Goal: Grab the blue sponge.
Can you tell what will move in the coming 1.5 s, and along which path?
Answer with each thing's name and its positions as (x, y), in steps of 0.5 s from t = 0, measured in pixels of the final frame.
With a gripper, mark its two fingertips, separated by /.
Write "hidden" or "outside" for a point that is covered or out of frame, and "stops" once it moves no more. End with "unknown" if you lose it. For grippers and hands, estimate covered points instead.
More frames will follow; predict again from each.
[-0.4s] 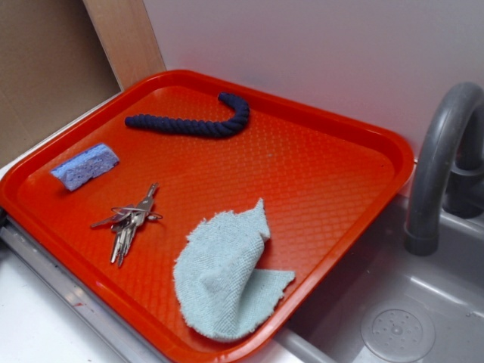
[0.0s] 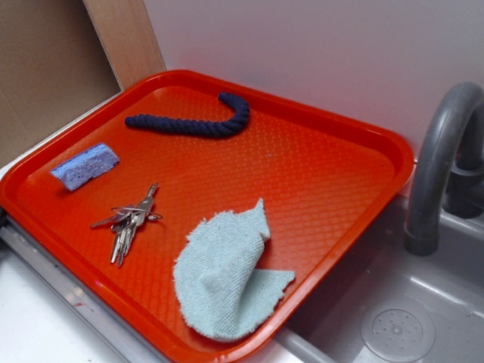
robot's right gripper: outside outside (32, 122)/(60, 134) (76, 173)/(100, 194)

